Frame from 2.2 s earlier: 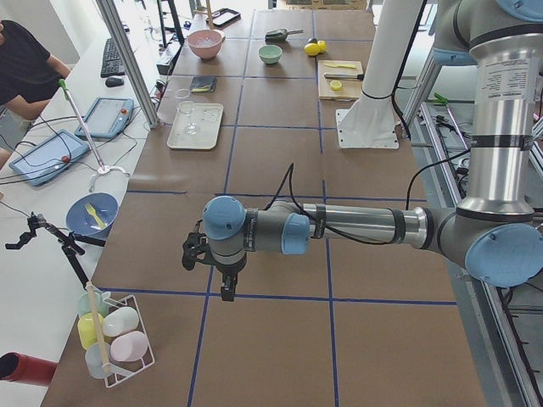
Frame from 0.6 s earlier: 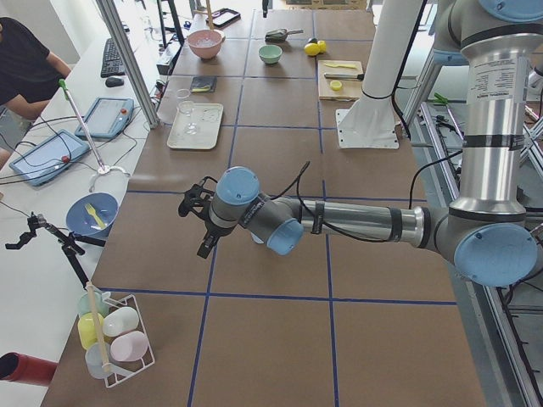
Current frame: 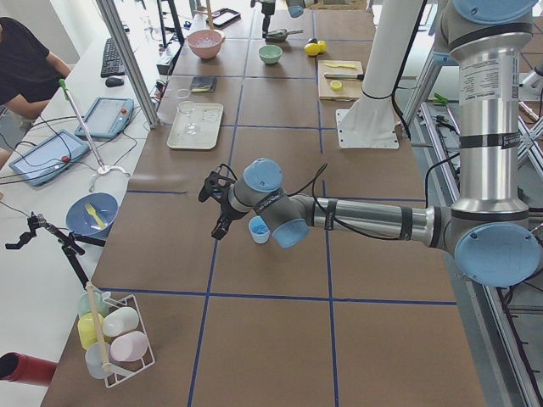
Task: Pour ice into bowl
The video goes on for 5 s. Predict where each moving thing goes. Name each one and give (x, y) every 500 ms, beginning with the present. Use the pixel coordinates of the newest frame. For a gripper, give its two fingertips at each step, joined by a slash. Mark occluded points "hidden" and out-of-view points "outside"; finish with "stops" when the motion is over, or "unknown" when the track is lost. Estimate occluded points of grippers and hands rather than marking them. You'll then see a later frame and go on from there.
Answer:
green bowl: (270, 54) (270, 54) (270, 54) (266, 51) (261, 47) (255, 53) (248, 65) (251, 72) (254, 78) (257, 86) (260, 101)
robot's left gripper: (214, 234)/(226, 210) (215, 225)/(226, 202) (216, 223)/(226, 200) (218, 222)/(227, 199) (228, 213)/(236, 191) (251, 213)/(257, 191) (261, 223)/(266, 202) (273, 233)/(275, 212) (271, 237)/(272, 217) (265, 237)/(266, 218) (262, 238)/(263, 219)
robot's right gripper: (265, 38)/(266, 34) (268, 51)/(271, 47) (270, 53)/(271, 51) (270, 51)/(271, 51) (266, 47)/(266, 47) (257, 49)/(257, 49) (254, 63)/(254, 63) (257, 72)/(258, 72) (259, 76)/(259, 76) (263, 85)/(263, 85) (267, 105)/(267, 105)

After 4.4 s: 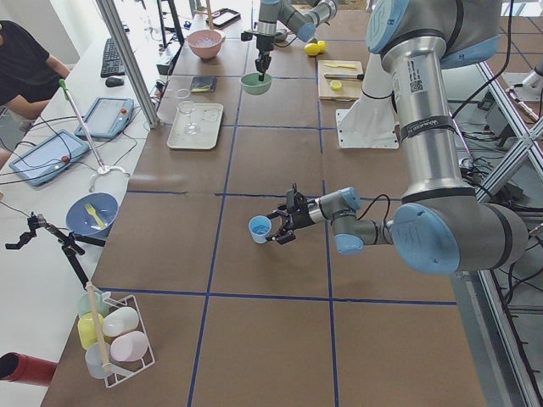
light blue cup: (260, 229) (260, 229) (260, 229) (258, 227) (253, 222) (249, 217) (246, 208) (244, 197) (247, 187) (252, 178) (257, 168)
green bowl: (256, 83) (259, 97) (263, 111) (265, 123) (266, 131) (268, 140) (267, 150) (266, 154) stops
robot's left gripper: (266, 238)/(267, 218) (262, 237)/(264, 218) (261, 241)/(262, 222) (259, 243)/(260, 224) (256, 242)/(256, 224) (247, 234)/(248, 219) (240, 216)/(242, 202) (238, 209)/(241, 195) (236, 196)/(240, 185) (239, 181)/(243, 173) (250, 173)/(255, 170)
robot's right gripper: (262, 81)/(262, 81) (266, 102)/(266, 101) (268, 112)/(269, 112) (270, 118)/(271, 117) (274, 124)/(275, 124) (273, 132)/(273, 132) (270, 144)/(270, 143) (268, 146)/(270, 142) (259, 125)/(265, 118) (256, 87)/(261, 82) (259, 76)/(262, 71)

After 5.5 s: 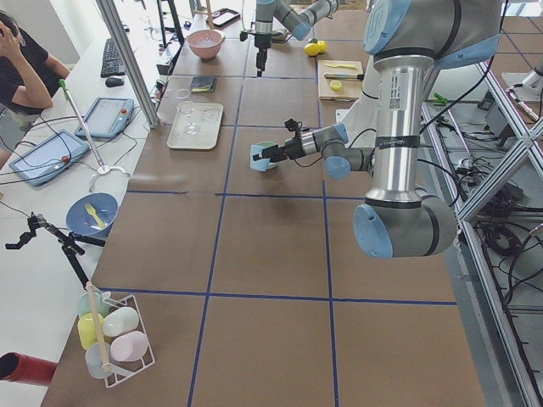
light blue cup: (260, 158) (260, 153) (260, 149) (260, 148) (260, 148) (261, 144) (262, 140) (260, 137) (255, 138) (249, 163) (243, 188)
robot's left gripper: (253, 159)/(258, 163) (256, 145)/(261, 154) (255, 140)/(259, 153) (253, 143)/(256, 158) (253, 140)/(256, 156) (253, 140)/(256, 156) (254, 135)/(258, 151) (252, 127)/(260, 140) (243, 137)/(253, 145) (231, 175)/(243, 177) (236, 198)/(245, 189)
robot's right gripper: (260, 77)/(263, 71) (260, 77)/(263, 72) (260, 77)/(263, 72) (260, 77)/(263, 72) (260, 77)/(263, 72) (260, 77)/(263, 73) (261, 78)/(264, 73) (261, 79)/(265, 74) (264, 85)/(268, 80) (270, 94)/(273, 89) (272, 101)/(276, 96)

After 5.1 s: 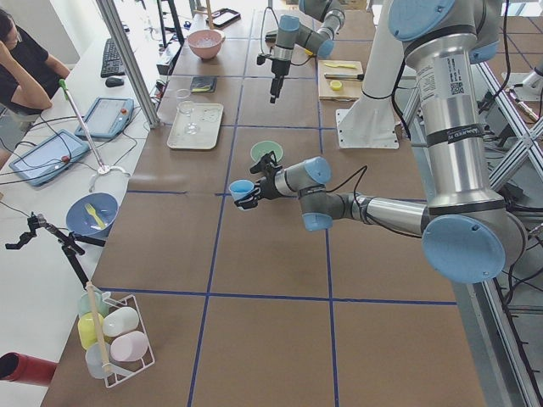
light blue cup: (242, 193) (242, 205) (243, 217) (247, 221) (251, 224) (255, 227) stops
green bowl: (266, 154) (266, 154) (266, 154) (266, 154) (266, 154) (266, 154) (266, 154) (264, 152) (260, 147) (255, 143) (253, 140)
robot's left gripper: (236, 203)/(245, 193) (231, 220)/(236, 206) (238, 229)/(240, 212) (248, 232)/(250, 217) (250, 235)/(252, 219) (251, 238)/(253, 223) (251, 236)/(253, 221) (251, 234)/(253, 219) (251, 233)/(253, 219) (251, 234)/(254, 220) (253, 237)/(256, 218)
robot's right gripper: (272, 103)/(276, 98) (273, 105)/(277, 100) (275, 107)/(279, 102) (275, 109)/(279, 104) (266, 131)/(272, 123) (263, 140)/(269, 132) (263, 146)/(269, 138) (266, 149)/(270, 144) (269, 147)/(269, 147) (260, 139)/(261, 138) (255, 133)/(256, 133)

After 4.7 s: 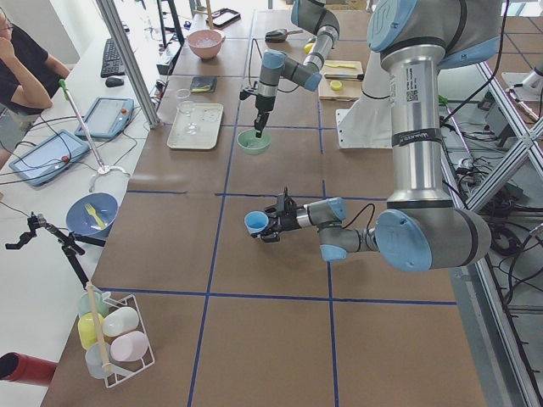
green bowl: (254, 142) (252, 139) (251, 136) (250, 132) (260, 118) (271, 89) (271, 78) (272, 69) (275, 63) (273, 56) (272, 54)
robot's left gripper: (251, 235)/(254, 220) (253, 237)/(256, 217) (252, 234)/(256, 215) (252, 233)/(256, 214) (253, 225)/(258, 207) (250, 224)/(256, 205) (237, 223)/(246, 206) (213, 222)/(227, 208) (191, 222)/(209, 209) (189, 230)/(208, 218) (186, 234)/(206, 222)
robot's right gripper: (258, 137)/(259, 136) (254, 132)/(255, 131) (254, 129)/(254, 129) (254, 129)/(255, 128) (264, 116)/(264, 116) (275, 86)/(275, 86) (273, 72)/(273, 71) (274, 65)/(275, 64) (275, 60)/(275, 59) (273, 52)/(273, 52) (273, 47)/(274, 45)

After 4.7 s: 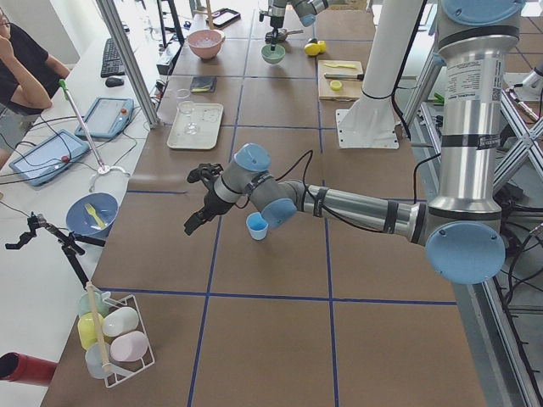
robot's left gripper: (188, 232)/(207, 220) (186, 237)/(206, 225) (191, 245)/(210, 230) (195, 252)/(213, 233) (200, 266)/(216, 242) (230, 291)/(239, 262) stops
robot's right gripper: (273, 51)/(273, 50) (273, 46)/(274, 43) (272, 36)/(271, 30) (270, 16)/(268, 9) (271, 8)/(269, 3) stops

